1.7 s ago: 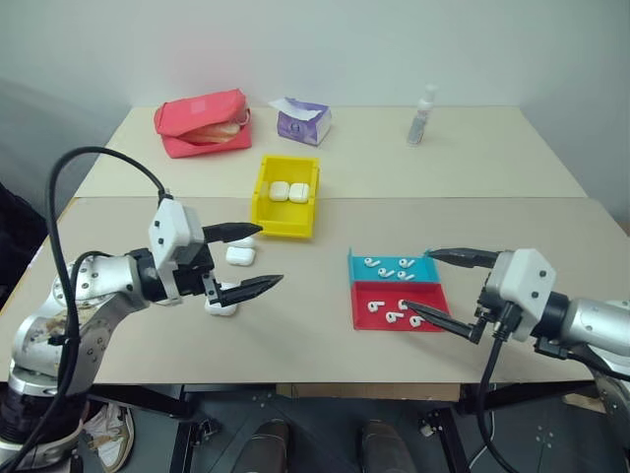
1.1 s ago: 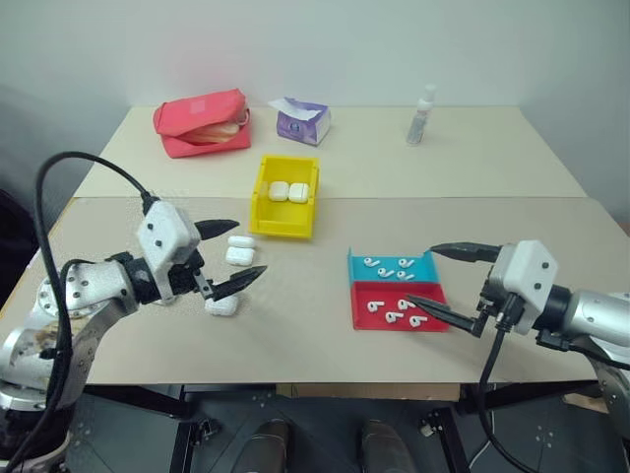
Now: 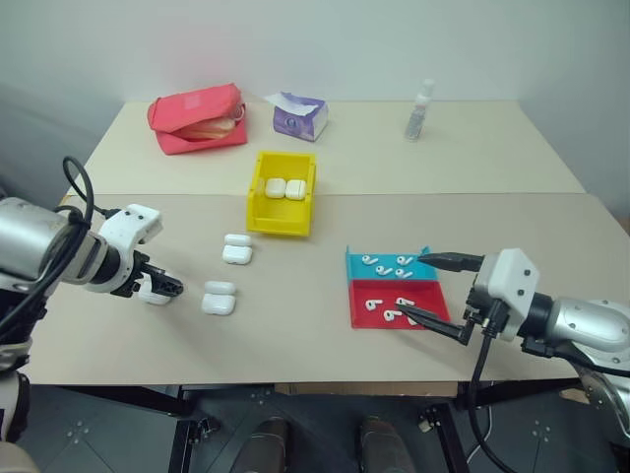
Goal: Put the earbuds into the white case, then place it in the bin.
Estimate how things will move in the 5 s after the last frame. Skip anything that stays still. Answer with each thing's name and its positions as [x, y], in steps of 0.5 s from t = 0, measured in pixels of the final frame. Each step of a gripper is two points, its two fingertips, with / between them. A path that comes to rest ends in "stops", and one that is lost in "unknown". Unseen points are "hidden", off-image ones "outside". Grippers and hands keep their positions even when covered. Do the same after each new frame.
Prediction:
white earbud charging case: [159, 290] [159, 290] [159, 290] [157, 291] [179, 244] [263, 165] [339, 160] [342, 181] [344, 202] [346, 211] [343, 215]
left gripper: [164, 272]/[183, 290] [156, 279]/[183, 294] [148, 287]/[183, 299] [143, 291]/[176, 298] [168, 245]/[197, 251] [259, 163]/[287, 180] [340, 153]/[361, 188] [344, 172]/[362, 211] [345, 192]/[363, 230] [347, 202]/[366, 239] [344, 206]/[363, 243]
right gripper: [416, 258]/[396, 305] [418, 260]/[396, 307] [419, 261]/[397, 309] [419, 260]/[396, 308] [415, 252]/[390, 299] [411, 241]/[383, 283] [411, 239]/[381, 281] [413, 264]/[398, 301] [413, 290]/[411, 318] [411, 297]/[411, 323] [411, 303]/[413, 326]

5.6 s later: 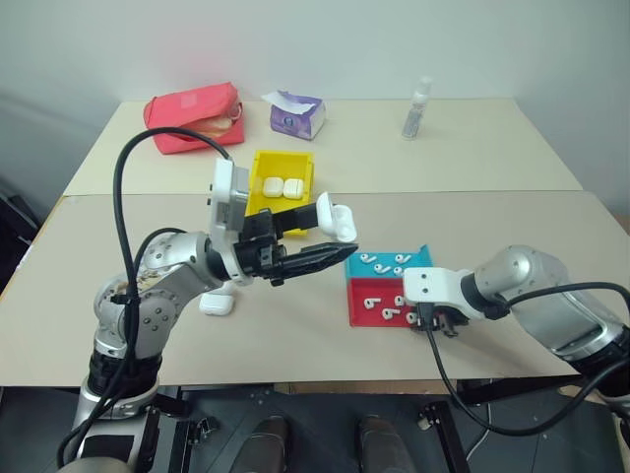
white earbud charging case: [338, 219] [344, 217] [353, 215] [361, 213] [366, 212] [367, 214] [366, 215] [366, 215] [369, 211] stops
white earbud: [414, 317] [413, 275] [413, 219] [412, 163] [386, 184] [377, 193] [375, 192] [376, 197] [378, 194] [380, 195] [383, 198]
left gripper: [340, 211]/[358, 246] [346, 209]/[364, 245] [354, 206]/[371, 243] [362, 203]/[378, 241] [367, 202]/[382, 242] [368, 204]/[383, 244] [367, 204]/[383, 245] [367, 204]/[383, 245] [370, 201]/[385, 242] stops
right gripper: [411, 310]/[411, 326] [413, 270]/[408, 280] [415, 214]/[404, 223] [416, 158]/[401, 166] [389, 178]/[376, 188] [379, 187]/[366, 198] [380, 180]/[364, 197] [387, 179]/[370, 203] [400, 183]/[389, 198] [401, 183]/[397, 189] [395, 186]/[394, 190]

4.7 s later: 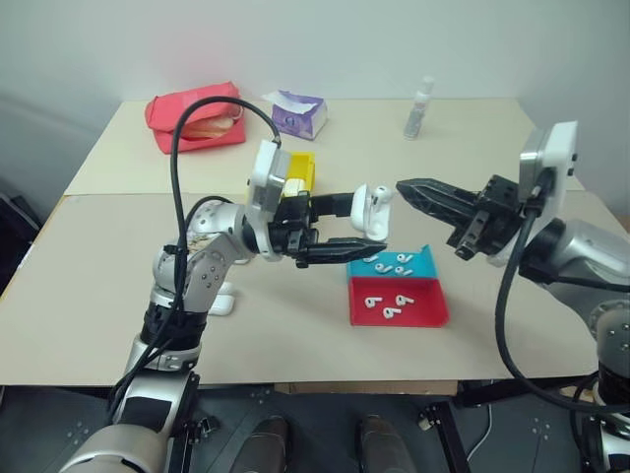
white earbud charging case: [371, 213] [372, 213] [372, 213] [369, 212] [361, 208] [349, 207] [333, 209] [328, 208] [327, 207] [327, 206] [332, 205]
white earbud: [381, 196] [384, 200] [385, 202] [377, 203] [368, 199] [355, 198] [337, 199] [332, 199] [331, 198] [330, 197] [336, 195]
white earbud: [403, 259] [403, 259] [403, 259] [402, 259] [399, 257] [396, 255] [396, 255] [395, 255] [393, 254] [392, 252] [392, 227]
left gripper: [372, 202]/[388, 245] [373, 202]/[389, 245] [373, 202]/[389, 244] [370, 202]/[386, 241] [362, 198]/[378, 236] [349, 197]/[366, 235] [333, 199]/[351, 235] [328, 199]/[347, 234] [327, 198]/[347, 233] [327, 197]/[345, 232] [333, 196]/[351, 231]
right gripper: [398, 182]/[396, 186] [393, 188]/[392, 193] [393, 193]/[392, 199] [396, 203]/[394, 208] [408, 215]/[403, 224] [396, 228]/[402, 253] [394, 243]/[403, 263] [393, 248]/[400, 263] [391, 250]/[397, 260] [390, 250]/[394, 256] [389, 226]/[391, 233]

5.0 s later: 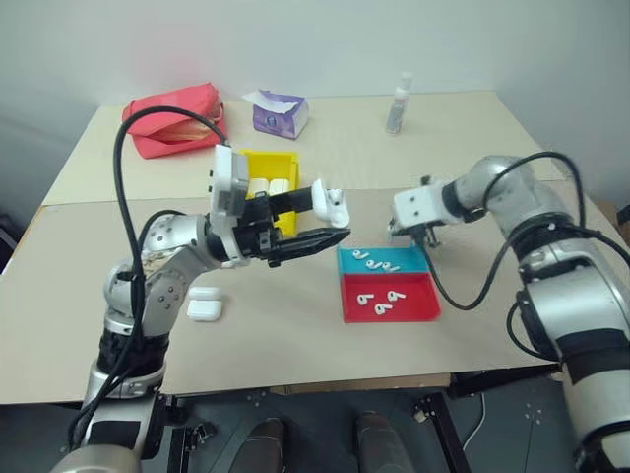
white earbud charging case: [332, 205] [343, 193] [357, 192] [356, 192] [355, 192] [352, 195] [357, 208] [362, 219] [342, 182] [296, 190] [286, 200]
white earbud: [336, 195] [348, 184] hidden [360, 183] [360, 184] [357, 187] hidden hidden hidden hidden hidden
white earbud: [392, 227] [400, 184] [361, 176] [365, 188] [364, 200] [360, 204] hidden hidden hidden hidden hidden
left gripper: [333, 196]/[351, 231] [343, 185]/[362, 220] [358, 185]/[376, 221] [357, 185]/[375, 220] [356, 185]/[373, 220] [353, 188]/[370, 222] [357, 198]/[372, 233] [360, 205]/[374, 242] [334, 171]/[357, 202] [284, 185]/[311, 194] [261, 190]/[290, 207]
right gripper: [389, 226]/[391, 233] [402, 176]/[392, 189] [364, 169]/[352, 180] [368, 181]/[357, 194] [367, 186]/[352, 215] [375, 184]/[364, 202] [371, 187]/[367, 193] [358, 209]/[355, 214] [379, 184]/[377, 188] [377, 206]/[375, 210] [384, 226]/[382, 229]

